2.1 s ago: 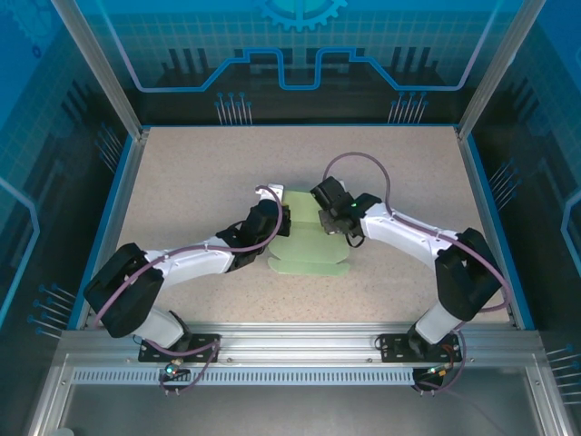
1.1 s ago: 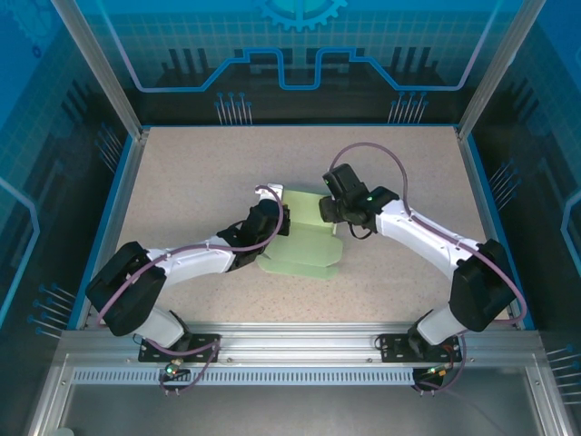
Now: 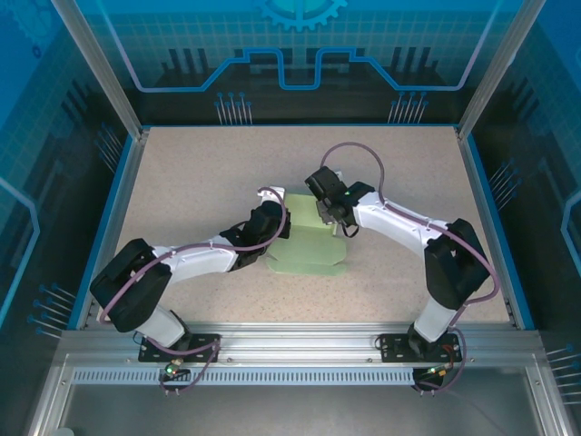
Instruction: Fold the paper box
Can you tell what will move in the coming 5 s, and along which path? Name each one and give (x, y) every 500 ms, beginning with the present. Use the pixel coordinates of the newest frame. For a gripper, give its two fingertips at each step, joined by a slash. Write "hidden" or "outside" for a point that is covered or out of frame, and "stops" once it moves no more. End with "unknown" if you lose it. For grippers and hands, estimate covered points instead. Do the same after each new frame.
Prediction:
light green paper box: (308, 233) (301, 234) (299, 229) (296, 223) (294, 214) (297, 210) (304, 212) (325, 221) (335, 212) (340, 205) (338, 203)
robot's left gripper: (280, 209)/(281, 209) (278, 209)/(280, 209) (272, 210)/(274, 210) (278, 213)/(286, 215) (282, 192)/(295, 196) (270, 202)/(283, 206) (252, 208)/(269, 208) (266, 210)/(282, 205) (277, 225)/(293, 218) (290, 220)/(303, 212) (275, 207)/(289, 199)
robot's right gripper: (334, 209)/(341, 207) (320, 209)/(337, 204) (342, 189)/(360, 188) (347, 205)/(365, 203) (330, 218)/(347, 213) (314, 201)/(340, 194) (322, 204)/(346, 202) (341, 215)/(362, 218) (353, 213)/(364, 218) stops

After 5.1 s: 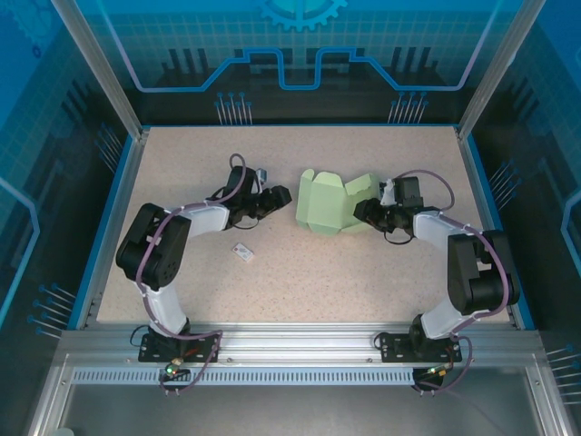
light green paper box: (338, 203) (337, 203) (320, 202) (303, 201) (296, 208) (301, 220) (301, 220) (302, 220) (306, 221) stops
robot's left gripper: (276, 206)/(290, 198) (294, 206)/(303, 201) (299, 203)/(300, 203) (286, 177)/(287, 178) (288, 181)/(289, 183) (300, 187)/(302, 191) (297, 176)/(306, 187) (281, 170)/(294, 181) (268, 175)/(284, 183) (263, 187)/(279, 192) (261, 186)/(278, 192)
robot's right gripper: (355, 213)/(363, 218) (354, 213)/(362, 218) (351, 211)/(365, 218) (360, 184)/(383, 186) (338, 202)/(356, 198) (338, 226)/(352, 223) (330, 233)/(338, 231) (330, 236)/(336, 233) (336, 237)/(340, 235) (339, 236)/(343, 233) (330, 227)/(341, 221)

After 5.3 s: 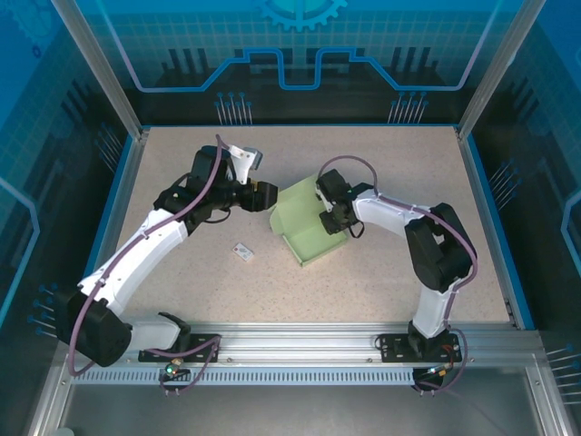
light green paper box: (308, 219) (309, 216) (312, 209) stops
robot's left gripper: (258, 185)/(277, 191) (258, 185)/(276, 191) (255, 192)/(273, 197) (231, 222)/(253, 222) (230, 252)/(251, 246) (238, 252)/(257, 246) (256, 248)/(271, 247) (256, 251)/(269, 253) (263, 242)/(272, 245) (311, 221)/(317, 227) (317, 224)/(322, 231)
robot's right gripper: (331, 225)/(341, 221) (334, 226)/(339, 223) (339, 224)/(343, 223) (334, 223)/(348, 219) (327, 212)/(349, 206) (327, 213)/(348, 206) (327, 213)/(348, 206) (327, 215)/(348, 209) (329, 210)/(351, 202) (364, 197)/(388, 195) (368, 205)/(391, 203)

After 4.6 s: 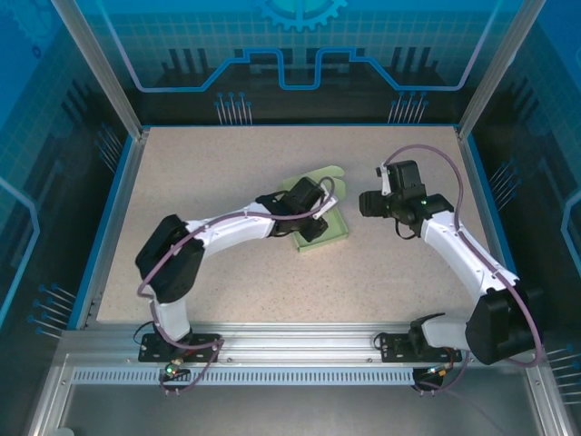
light green paper box: (312, 208) (312, 208) (312, 208) (312, 208) (312, 208) (313, 207) (311, 206) (310, 204) (310, 197) (310, 195) (310, 200)
small white packet: hidden hidden hidden (318, 230) (318, 230) (318, 230) (316, 228) (313, 225) (312, 216) stops
robot's left gripper: (314, 221)/(321, 227) (315, 224)/(321, 232) (311, 215)/(322, 228) (255, 200)/(277, 207) (266, 204)/(285, 211) (277, 203)/(285, 207) (279, 204)/(282, 205) (282, 197)/(282, 197) (284, 189)/(284, 189) (286, 187)/(286, 187) (286, 192)/(286, 192)
robot's right gripper: (366, 202)/(389, 200) (368, 205)/(391, 203) (365, 204)/(388, 201) (337, 195)/(354, 183) (337, 190)/(347, 177) (337, 186)/(341, 181) (336, 185)/(337, 184) (337, 189)/(337, 189) (337, 183)/(338, 183) (337, 181)/(338, 181) (336, 189)/(337, 189)

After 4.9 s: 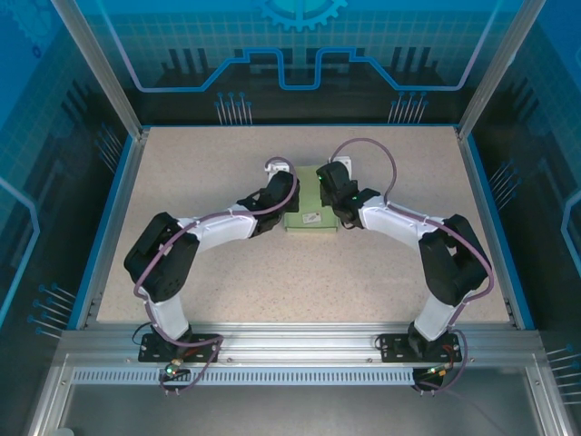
light green paper box: (310, 199) (310, 205) (310, 211) (309, 215) (310, 220) (309, 223) stops
small white packet: (311, 217) (309, 222) (307, 226) (307, 229) (307, 231) (308, 232) (308, 232) (308, 231) (308, 230) (308, 230) hidden
robot's left gripper: (286, 191)/(286, 191) (283, 198)/(284, 198) (282, 205)/(282, 205) (281, 209)/(282, 209) (281, 213)/(282, 213) (281, 219)/(281, 219) (274, 223)/(282, 224) (266, 228)/(283, 231) (264, 206)/(284, 209) (283, 198)/(302, 203) (284, 209)/(302, 215)
robot's right gripper: (335, 187)/(337, 187) (334, 193)/(334, 193) (332, 201)/(332, 201) (331, 208)/(331, 208) (332, 213)/(333, 213) (333, 220)/(334, 220) (334, 223)/(334, 223) (336, 224)/(337, 224) (336, 223)/(336, 223) (336, 223)/(336, 223) (334, 229)/(343, 228)

